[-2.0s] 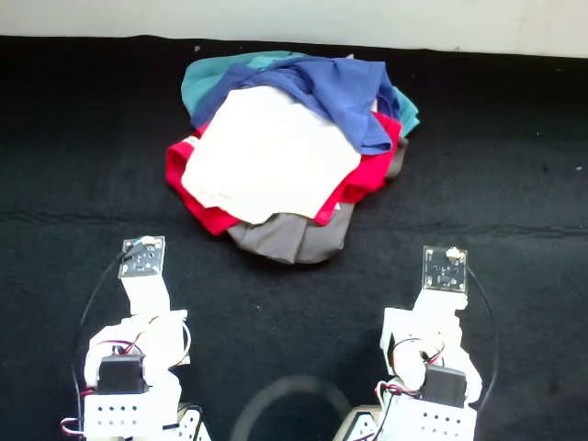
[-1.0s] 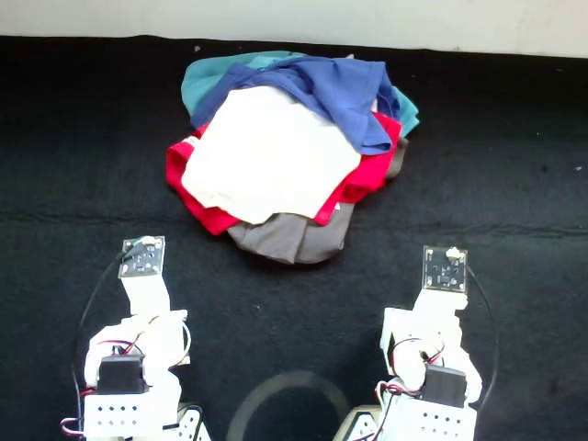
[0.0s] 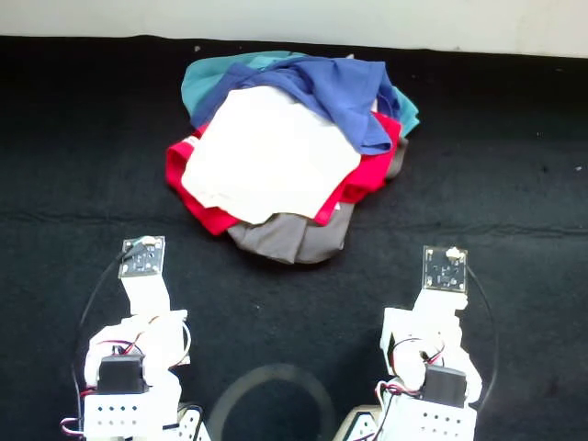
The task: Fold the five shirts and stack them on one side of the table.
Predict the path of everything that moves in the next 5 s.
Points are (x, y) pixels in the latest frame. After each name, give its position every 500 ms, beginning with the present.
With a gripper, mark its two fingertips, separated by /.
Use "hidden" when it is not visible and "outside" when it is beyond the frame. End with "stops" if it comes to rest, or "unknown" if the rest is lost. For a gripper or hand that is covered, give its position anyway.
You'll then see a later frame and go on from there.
white shirt: (269, 154) (269, 154) (269, 154) (269, 154) (269, 154) (269, 154) (269, 154) (269, 154) (269, 154) (256, 156) (173, 169)
red shirt: (281, 171) (281, 171) (281, 171) (281, 171) (281, 171) (281, 171) (281, 171) (281, 171) (281, 171) (283, 173) (231, 189)
gray shirt: (305, 207) (305, 207) (305, 207) (305, 207) (305, 207) (305, 207) (305, 207) (305, 207) (305, 207) (302, 208) (275, 217)
blue shirt: (306, 100) (306, 100) (306, 100) (306, 100) (306, 100) (306, 100) (306, 100) (306, 100) (306, 100) (306, 102) (290, 130)
left gripper: (152, 300)/(160, 300) (151, 294)/(160, 294) (149, 274)/(158, 274) (150, 277)/(159, 277) (156, 272)/(209, 268) (155, 278)/(219, 273) (141, 274)/(216, 269) (166, 230)/(240, 221) (224, 158)/(289, 150) (213, 170)/(259, 170) (110, 179)/(123, 175)

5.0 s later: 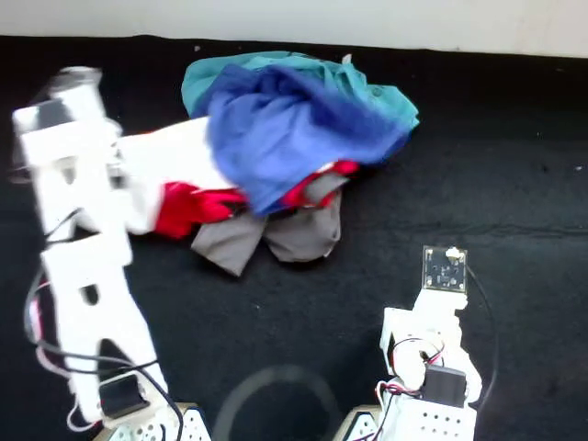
white shirt: (173, 169) (44, 200) (42, 223) (42, 223) (42, 223) hidden hidden hidden hidden hidden hidden
red shirt: (231, 189) (92, 242) (66, 272) (66, 272) (66, 272) (63, 271) (58, 270) (53, 269) (48, 271) (43, 274) (43, 277)
gray shirt: (275, 217) (254, 210) (253, 210) (253, 210) (253, 210) (238, 207) (214, 202) (190, 197) (158, 199) (124, 203) (80, 214)
blue shirt: (290, 130) (193, 168) (172, 175) (172, 175) (172, 175) (161, 172) (143, 165) (125, 159) (101, 161) (76, 165) (51, 175)
left gripper: (110, 179)/(123, 175) outside outside outside (154, 131)/(215, 123) (134, 142)/(185, 134) (101, 159)/(136, 153) (67, 177)/(87, 172) outside outside outside

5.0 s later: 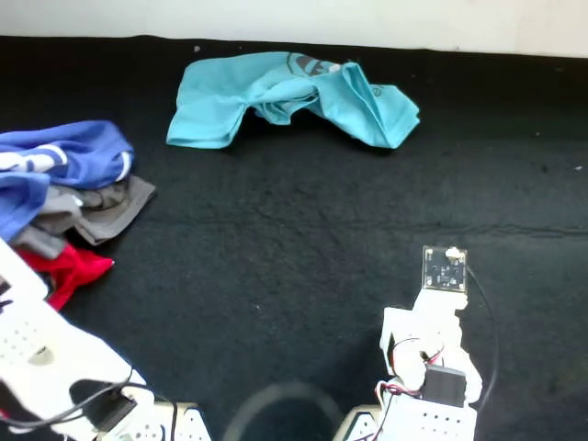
red shirt: (43, 277) (44, 286) stops
gray shirt: (80, 214) (79, 231) stops
blue shirt: (51, 175) (50, 188) (48, 198) stops
turquoise shirt: (290, 96) (290, 96) (290, 96) (290, 96) (290, 96) (292, 96) (293, 96) (281, 111) (281, 141) (295, 175) (301, 186)
left gripper: outside outside outside outside (194, 139)/(248, 139) (193, 131)/(228, 131) (191, 121)/(202, 122) (183, 92)/(196, 93) (233, 118)/(245, 121) (316, 183)/(333, 192) (293, 185)/(318, 194)
right gripper: (429, 305)/(419, 303) (429, 305)/(419, 303) (429, 305)/(419, 303) (429, 305)/(419, 303) (429, 305)/(419, 303) (429, 305)/(419, 303) (429, 305)/(419, 303) (429, 305)/(419, 303) (438, 284)/(428, 282) (461, 268)/(450, 266) (451, 266)/(440, 266)

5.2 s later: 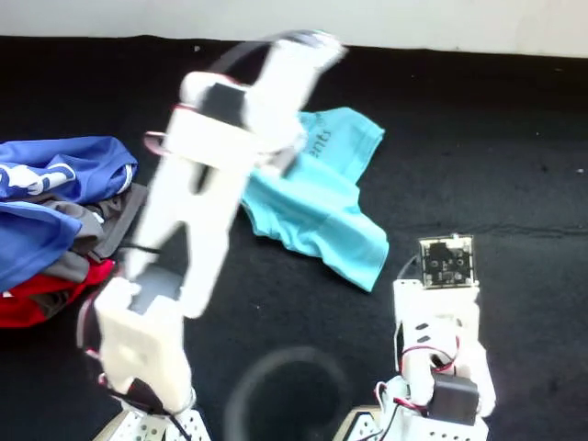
turquoise shirt: (301, 186) (301, 186) (301, 186) (301, 186) (305, 174) (341, 157) (389, 157) (397, 168) (405, 182) (403, 191) (405, 191)
left gripper: (257, 168)/(284, 176) (110, 195)/(153, 194) (92, 258)/(134, 253) (78, 270)/(119, 264) (86, 264)/(131, 259) (147, 249)/(193, 253) (253, 231)/(288, 246) (265, 206)/(287, 216) (188, 173)/(200, 174) (114, 163)/(128, 160) (50, 158)/(63, 153)
right gripper: (437, 266)/(426, 266) (431, 253)/(418, 254) (350, 248)/(318, 259) (344, 265)/(312, 276) (362, 225)/(350, 228) (439, 157)/(427, 156) (511, 126)/(500, 122) (537, 158)/(526, 153) (571, 197)/(561, 190) outside (379, 166)/(341, 173)

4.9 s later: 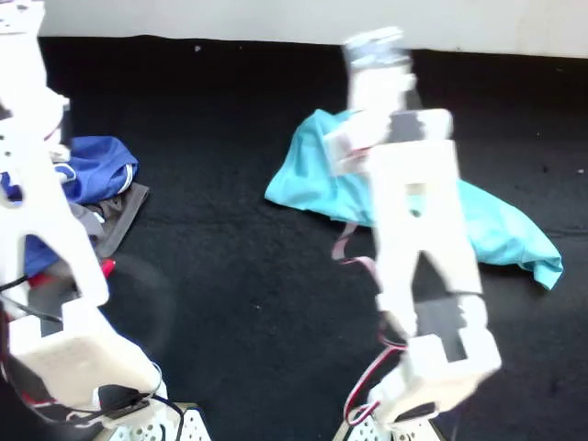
turquoise shirt: (403, 191) (409, 193) (415, 195) (428, 195) (452, 193) (480, 239) (475, 250) (465, 236) (456, 198) (476, 214) (469, 236)
left gripper: (54, 157)/(68, 152) (33, 164)/(45, 158) (13, 171)/(23, 164) (60, 174)/(80, 173) (210, 174)/(256, 187) (326, 182)/(357, 197) (349, 203)/(370, 212) (298, 181)/(308, 185) (216, 147)/(234, 151) (290, 173)/(333, 185) (339, 208)/(365, 220)
right gripper: (382, 167)/(343, 175) (365, 161)/(337, 166) (348, 154)/(331, 157) (397, 153)/(386, 153) (544, 161)/(534, 155) outside outside (538, 238)/(528, 230) (513, 129)/(501, 125) (579, 168)/(568, 160) (565, 230)/(555, 223)

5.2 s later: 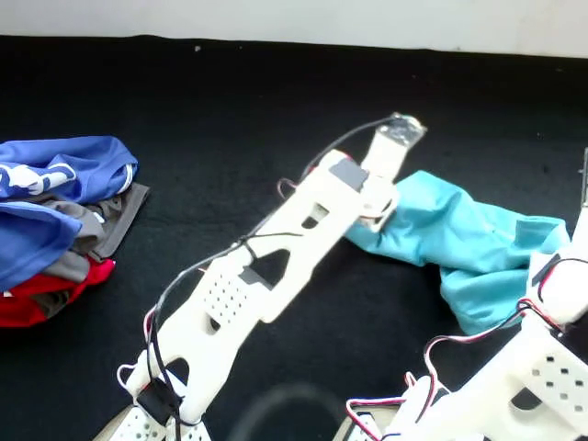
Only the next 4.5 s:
turquoise shirt: (467, 245) (409, 226) (333, 215) (295, 249) (289, 258) (291, 258) (289, 249) (298, 213) (326, 171) (334, 177)
left gripper: (358, 222)/(378, 233) (288, 176)/(300, 181) (205, 192)/(218, 196) (165, 275)/(192, 280) (163, 236)/(207, 243) (185, 233)/(208, 237) (197, 207)/(207, 210) (184, 154)/(196, 156) (143, 116)/(157, 120) (91, 111)/(108, 115)
right gripper: (560, 255)/(549, 248) (523, 241)/(512, 235) (460, 200)/(449, 199) (415, 246)/(404, 248) (410, 295)/(399, 298) (410, 295)/(399, 298) (414, 275)/(403, 278) (455, 191)/(443, 194) (536, 94)/(522, 95) (579, 82)/(567, 86)

